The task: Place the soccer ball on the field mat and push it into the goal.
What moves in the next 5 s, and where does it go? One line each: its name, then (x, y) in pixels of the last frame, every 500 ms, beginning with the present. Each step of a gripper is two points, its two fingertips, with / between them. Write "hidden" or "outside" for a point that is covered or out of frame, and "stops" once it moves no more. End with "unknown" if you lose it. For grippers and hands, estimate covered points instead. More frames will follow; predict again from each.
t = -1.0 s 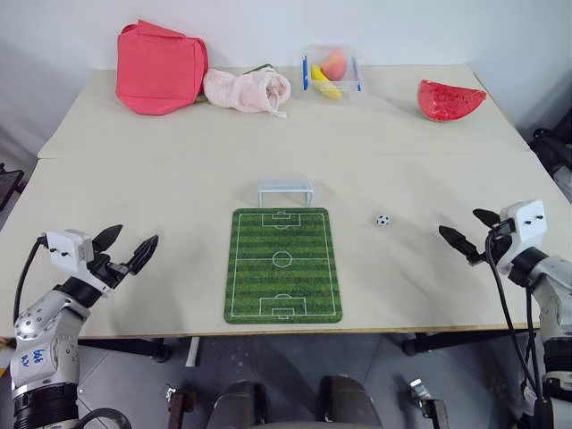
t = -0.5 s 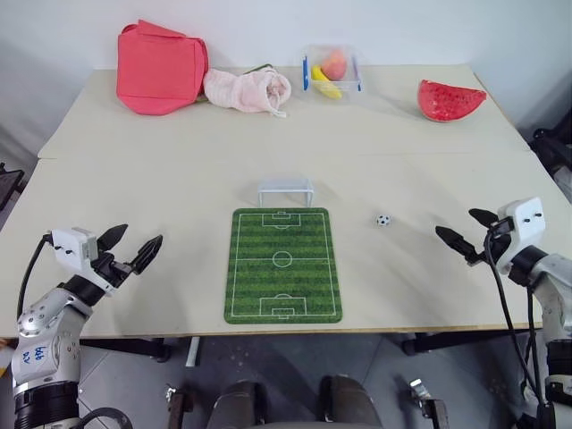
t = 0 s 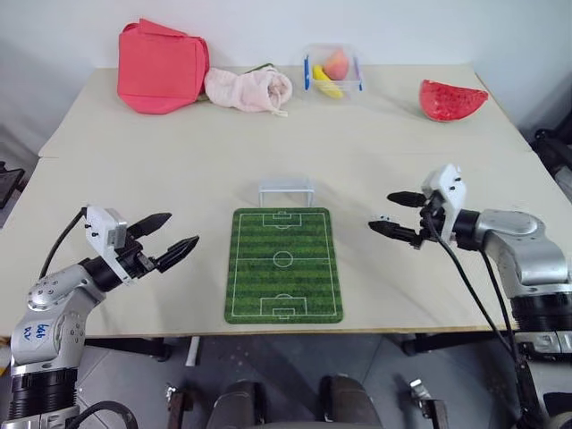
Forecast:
small black and white soccer ball: (383, 221) (379, 220) (376, 221) (317, 258) (289, 296) (279, 305) (278, 306) (278, 297) (277, 296) (275, 256) (271, 190)
left gripper: (172, 214)/(199, 236) (187, 231)/(205, 264) (181, 249)/(193, 289) (192, 260)/(198, 305) (194, 261)/(200, 306) (193, 263)/(200, 307) (195, 258)/(204, 302) (196, 256)/(205, 299) (199, 256)/(206, 300) (196, 243)/(207, 283) (191, 221)/(208, 254)
right gripper: (387, 197)/(368, 223) (375, 206)/(360, 230) (366, 215)/(362, 225) (304, 252)/(305, 268) (275, 291)/(279, 307) (265, 300)/(270, 315) (263, 298)/(272, 332) (263, 285)/(272, 320) (262, 307)/(264, 319) (285, 270)/(285, 275) (320, 202)/(320, 206)

